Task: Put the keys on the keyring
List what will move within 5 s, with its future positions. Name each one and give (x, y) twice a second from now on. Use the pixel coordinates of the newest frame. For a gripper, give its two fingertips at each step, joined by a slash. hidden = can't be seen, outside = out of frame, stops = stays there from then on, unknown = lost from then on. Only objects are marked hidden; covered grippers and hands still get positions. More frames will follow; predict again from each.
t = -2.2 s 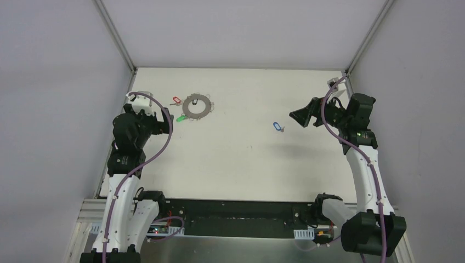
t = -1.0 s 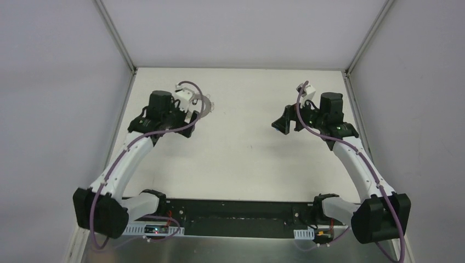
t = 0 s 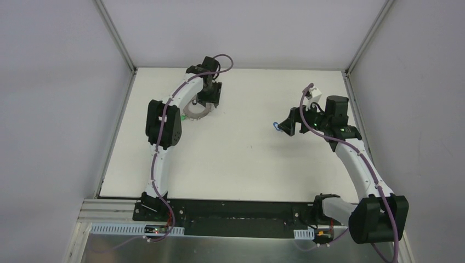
large metal keyring disc: (197, 106) (196, 106) (196, 107) (195, 107) (195, 107) (195, 107) (195, 107) (195, 109) (195, 115) (195, 122) (195, 123)
key with green tag: (182, 118) (180, 118) (179, 118) (179, 118) (179, 118) (179, 118) (179, 119) (178, 120) (178, 124) (180, 131) (182, 134)
robot's left gripper: (206, 105)/(216, 107) (208, 108)/(215, 109) (197, 115)/(204, 115) (193, 114)/(199, 115) (193, 113)/(197, 113) (190, 114)/(194, 115) (191, 115)/(194, 116) (191, 120)/(195, 122) (194, 127)/(197, 128) (202, 135)/(204, 137) (202, 131)/(206, 134)

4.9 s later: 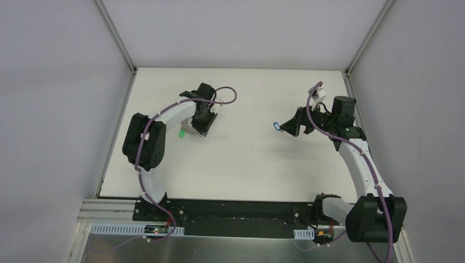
large metal keyring disc: (195, 123) (195, 123) (195, 123) (201, 128) (225, 139) stops
key with green tag: (182, 134) (182, 134) (183, 136) (192, 142) (214, 155) stops
key with red tag: hidden hidden hidden (185, 125) (202, 134) (203, 134) (203, 134) hidden (203, 134) stops
robot's left gripper: (203, 132)/(206, 134) (201, 132)/(207, 134) (204, 134)/(206, 135) (211, 138)/(212, 139) (226, 147)/(232, 152) (222, 144)/(228, 151) (222, 145)/(224, 153) (229, 148)/(228, 155) (227, 149)/(226, 155) stops

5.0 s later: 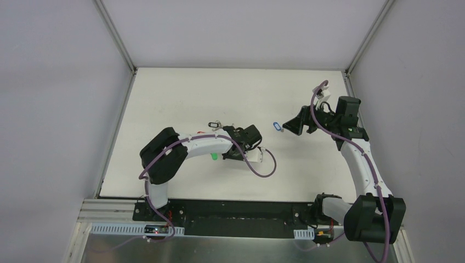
large metal keyring disc: (226, 139) (226, 139) (226, 139) (226, 140) (226, 141) (226, 142) (226, 143) (227, 144) (234, 146) (242, 150) (248, 148)
key with green tag: (214, 155) (214, 156) (214, 156) (214, 156) (214, 157) (215, 157) (215, 158) (216, 160) (226, 165) (244, 166) (256, 158)
key with red tag: (203, 134) (203, 134) (203, 134) (203, 134) (203, 134) hidden hidden hidden (223, 159) (244, 174) (250, 170)
key with black tag: (214, 124) (214, 125) (214, 125) (214, 125) (214, 125) (214, 125) hidden hidden hidden (240, 167) (246, 162)
robot's left gripper: (226, 151)/(226, 152) (227, 153)/(227, 155) (227, 153)/(227, 156) (228, 153)/(228, 155) (229, 154)/(229, 156) (231, 152)/(230, 155) (231, 154)/(231, 155) (234, 149)/(234, 150) (236, 145)/(237, 146) (242, 139)/(242, 140) (250, 133)/(250, 134)
robot's right gripper: (283, 125)/(295, 119) (284, 124)/(296, 119) (284, 124)/(296, 119) (284, 125)/(295, 120) (284, 125)/(295, 120) (284, 125)/(295, 120) (284, 125)/(295, 120) (284, 125)/(295, 120) (274, 123)/(282, 113) (262, 130)/(263, 124) (254, 138)/(253, 133)

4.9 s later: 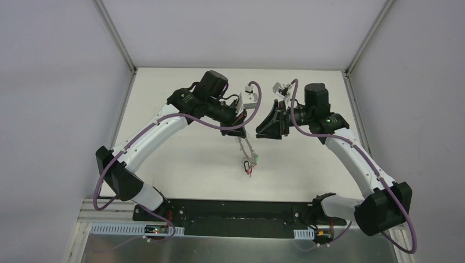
key with red tag: (250, 172) (251, 164) (251, 174) (255, 165) (253, 166) (254, 168) (254, 168) (255, 168) (258, 166) (261, 164) (259, 162)
key with black tag: (246, 166) (244, 151) (253, 165) (243, 151) (243, 156) (250, 161) (247, 158) (244, 161) (247, 162) (250, 163) (244, 162)

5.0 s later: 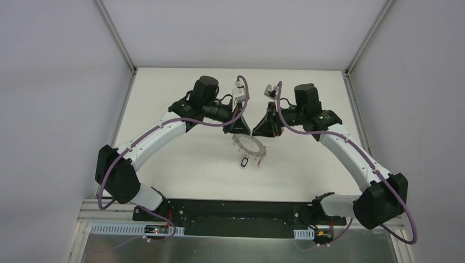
large metal keyring disc: (250, 145) (253, 139) (251, 138) (249, 137) (244, 137) (243, 138) (245, 139) (250, 132) (251, 134) stops
key with red tag: (259, 162) (265, 152) (262, 152) (260, 153) (256, 153) (258, 153) (256, 154) (249, 157) (252, 154) (251, 156) (249, 156)
key with black tag: (244, 162) (251, 154) (247, 154) (242, 153) (241, 155) (240, 159) (239, 157) (240, 147) (242, 144) (247, 149) (252, 145)
robot's left gripper: (252, 131)/(252, 132) (254, 125)/(254, 125) (252, 124)/(252, 124) (252, 122)/(252, 122) (250, 119)/(251, 119) (250, 119)/(251, 120) (251, 120)/(251, 120) (253, 116)/(253, 117) (255, 122)/(255, 123) stops
robot's right gripper: (252, 133)/(253, 131) (257, 131)/(257, 129) (258, 133)/(259, 131) (257, 134)/(257, 133) (256, 131)/(256, 131) (255, 131)/(255, 131) (254, 132)/(254, 131) (254, 134)/(256, 130) (258, 127)/(259, 124) stops

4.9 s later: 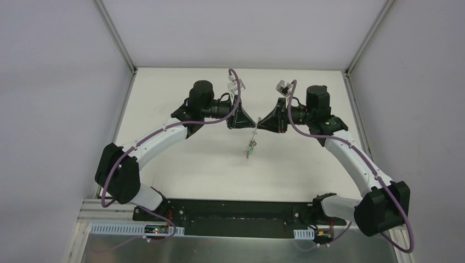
key with green tag: (251, 151) (257, 151) (260, 153) (257, 154) (252, 155) (250, 157) (252, 157) (254, 158) (256, 158) (268, 153) (264, 153)
key with red tag: (247, 156) (254, 157) (258, 161) (254, 162) (247, 162) (244, 164) (247, 165) (249, 165) (252, 165) (259, 160) (254, 159)
key with black tag: (253, 144) (250, 147) (254, 149) (252, 147) (246, 149) (244, 153) (243, 152) (248, 155) (251, 156) (257, 155) (258, 151)
robot's right gripper: (257, 126)/(258, 124) (257, 127)/(257, 127) (257, 128)/(257, 127) (257, 128)/(257, 128) (257, 128)/(257, 128) (257, 134)/(257, 134) (256, 134)/(256, 134) (256, 134)/(256, 134) (259, 129)/(261, 126) (260, 129)/(261, 124) (263, 127)/(264, 123)

